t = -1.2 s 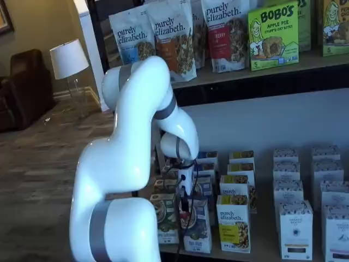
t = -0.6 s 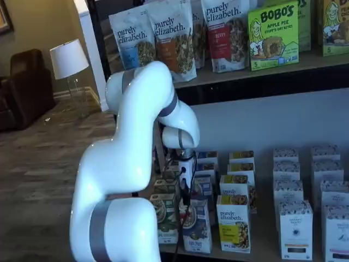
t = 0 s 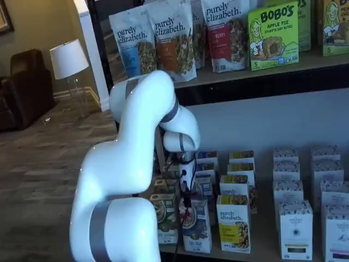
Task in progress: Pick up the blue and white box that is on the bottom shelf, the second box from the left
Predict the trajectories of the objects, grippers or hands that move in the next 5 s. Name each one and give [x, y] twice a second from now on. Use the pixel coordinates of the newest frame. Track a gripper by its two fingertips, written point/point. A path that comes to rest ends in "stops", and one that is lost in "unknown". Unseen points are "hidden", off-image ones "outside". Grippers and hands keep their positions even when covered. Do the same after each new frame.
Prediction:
blue and white Flax Plus box: [196, 225] [196, 225] [196, 225] [196, 225] [196, 225] [196, 225] [196, 226] [195, 228] [193, 232] [191, 233] [190, 232]
gripper: [188, 204]/[192, 190] [190, 209]/[194, 195] [191, 215]/[195, 201] [191, 218]/[195, 204] [192, 219]/[196, 207] [192, 219]/[195, 209] [193, 219]/[195, 211] [193, 219]/[195, 210] [188, 220]/[191, 211] [187, 219]/[189, 211] [186, 217]/[188, 209]

